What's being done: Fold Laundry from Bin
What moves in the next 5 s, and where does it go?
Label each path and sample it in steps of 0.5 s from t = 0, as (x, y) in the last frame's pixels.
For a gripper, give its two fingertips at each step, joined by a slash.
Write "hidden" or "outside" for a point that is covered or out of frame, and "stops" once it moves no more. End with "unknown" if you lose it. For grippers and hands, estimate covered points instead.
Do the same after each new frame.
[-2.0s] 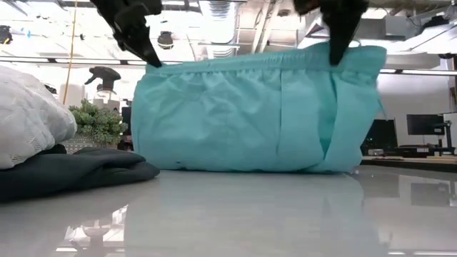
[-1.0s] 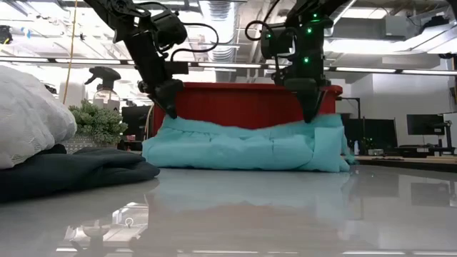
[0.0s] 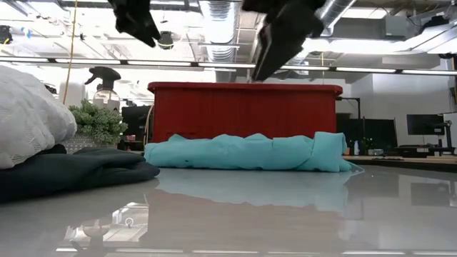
turquoise drawstring shorts: (250, 153) (250, 153) (250, 153) (246, 152) (240, 152) (228, 148) (214, 142) (200, 137) stops
robot's left gripper: (156, 47)/(161, 41) (136, 42)/(141, 36) (133, 44)/(136, 39) (133, 44)/(136, 39) (129, 54)/(134, 49) (105, 34)/(114, 18) (103, 83)/(112, 61) (122, 92)/(122, 83) (136, 105)/(134, 113) (143, 118)/(142, 122) (156, 103)/(156, 103)
robot's right gripper: (257, 85)/(253, 83) (222, 143)/(222, 132) (218, 157)/(219, 148) (230, 175)/(232, 165) (215, 168)/(216, 168) (171, 118)/(172, 118) (165, 104)/(166, 104) (165, 97)/(165, 97) (162, 96)/(163, 96) (161, 95)/(162, 96) (181, 108)/(194, 114)

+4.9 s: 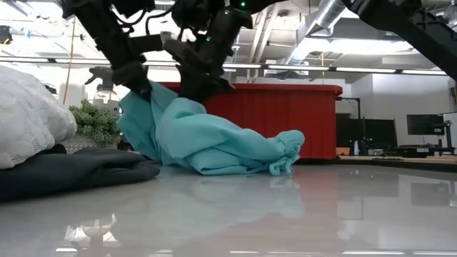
turquoise drawstring shorts: (200, 137) (200, 138) (200, 138) (201, 139) (186, 124) (188, 78) (216, 108) (244, 141) (239, 120) (207, 7) (214, 54)
robot's left gripper: (156, 101)/(156, 101) (157, 105)/(157, 105) (164, 95)/(164, 95) (164, 95)/(164, 95) (158, 63)/(158, 63) (110, 22)/(110, 22) (121, 54)/(121, 54) (169, 122)/(169, 122) (154, 87)/(154, 87) outside (138, 61)/(138, 61)
robot's right gripper: (180, 107)/(189, 112) (165, 78)/(187, 87) (159, 94)/(189, 101) (179, 164)/(211, 162) (206, 137)/(208, 137) (247, 2)/(248, 3) (276, 33)/(278, 34) (294, 117)/(295, 117) (291, 70)/(292, 70) outside (316, 71)/(317, 72)

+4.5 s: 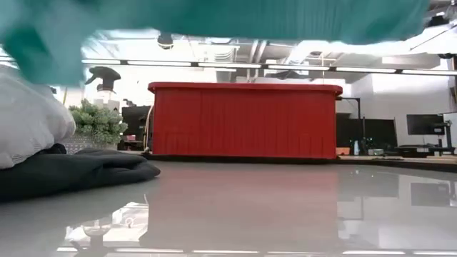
turquoise drawstring shorts: (207, 7) (214, 54) (221, 101) (227, 140) (224, 144) (222, 148) (219, 149) (217, 138) (219, 137) (220, 148) (220, 148)
robot's left gripper: outside (138, 61)/(138, 61) (175, 135)/(175, 135) (183, 98)/(184, 96) (192, 77)/(193, 75) (212, 101)/(213, 99) (216, 113)/(217, 111) (214, 119)/(215, 117) (218, 116)/(219, 114) (212, 95)/(213, 93) (192, 51)/(193, 48)
robot's right gripper: outside (316, 71)/(317, 72) (285, 119)/(288, 121) (287, 95)/(299, 101) (321, 101)/(329, 109) (307, 131)/(315, 139) (291, 156)/(298, 162) (259, 88)/(260, 89) (302, 97)/(321, 115) (277, 83)/(276, 90) (238, 110)/(232, 108)

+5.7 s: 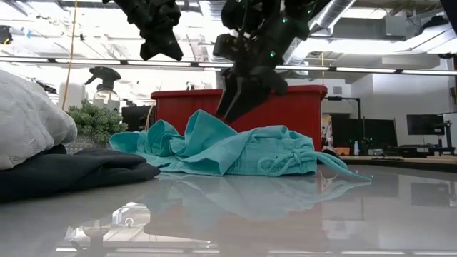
turquoise drawstring shorts: (220, 148) (221, 148) (223, 148) (226, 151) (226, 151) (226, 151) (228, 151) (234, 148) (230, 143) (232, 150) (232, 150)
robot's left gripper: (182, 59)/(182, 57) (180, 60)/(181, 58) (180, 60)/(181, 58) (173, 64)/(174, 62) (164, 52)/(165, 50) (162, 55)/(163, 53) (159, 57)/(161, 55) (159, 57)/(160, 55) (159, 57)/(161, 55) (153, 66)/(154, 64) (161, 68)/(162, 66)
robot's right gripper: (225, 121)/(216, 116) (213, 127)/(212, 127) (273, 110)/(273, 110) (314, 121)/(319, 117) (254, 70)/(247, 75) (245, 122)/(224, 123) (233, 151)/(212, 146) (229, 131)/(229, 131) (295, 118)/(296, 118) (298, 98)/(302, 96) (324, 72)/(316, 78)

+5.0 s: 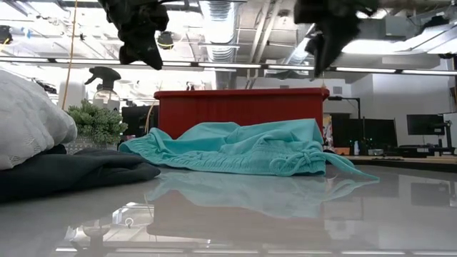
turquoise drawstring shorts: (232, 150) (232, 150) (230, 148) (247, 126) (279, 115) (294, 150) (296, 158) stops
robot's left gripper: (161, 68)/(162, 66) (160, 71)/(162, 69) (158, 72)/(159, 70) (151, 75)/(152, 74) (139, 82)/(139, 79) (172, 63)/(172, 59) (197, 89)/(198, 86) (197, 95)/(198, 93) (197, 96)/(198, 93) (198, 94)/(200, 92) (208, 80)/(209, 76)
robot's right gripper: (324, 72)/(316, 78) (340, 147)/(314, 142) (309, 164)/(303, 160) (260, 70)/(261, 71) (302, 51)/(304, 56) (327, 19)/(334, 43) (276, 100)/(288, 101) (272, 126)/(282, 129) (282, 103)/(283, 103) (307, 83)/(320, 87) (338, 75)/(368, 86)

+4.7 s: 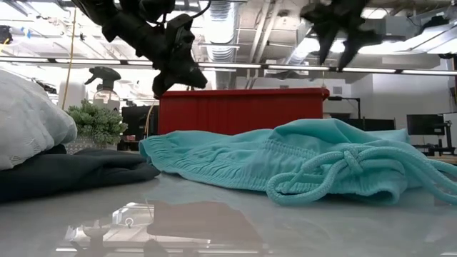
turquoise drawstring shorts: (294, 159) (294, 159) (294, 159) (294, 159) (295, 159) (297, 159) (299, 159) (299, 160) (300, 160) (299, 148) (299, 128)
robot's left gripper: (205, 86)/(207, 84) (207, 80)/(208, 76) (207, 76)/(208, 72) (207, 76)/(208, 72) (207, 76)/(208, 72) (207, 77)/(208, 73) (223, 117)/(226, 111) (239, 152)/(254, 137) (249, 150)/(262, 139) (257, 150)/(257, 150) (252, 75)/(252, 75)
robot's right gripper: (320, 67)/(339, 74) (369, 96)/(407, 105) (370, 125)/(408, 127) (387, 90)/(424, 92) (382, 143)/(423, 152) (366, 172)/(397, 185) (385, 180)/(391, 183) (364, 169)/(395, 184) (378, 178)/(384, 180) (360, 164)/(361, 164) (346, 85)/(347, 85)

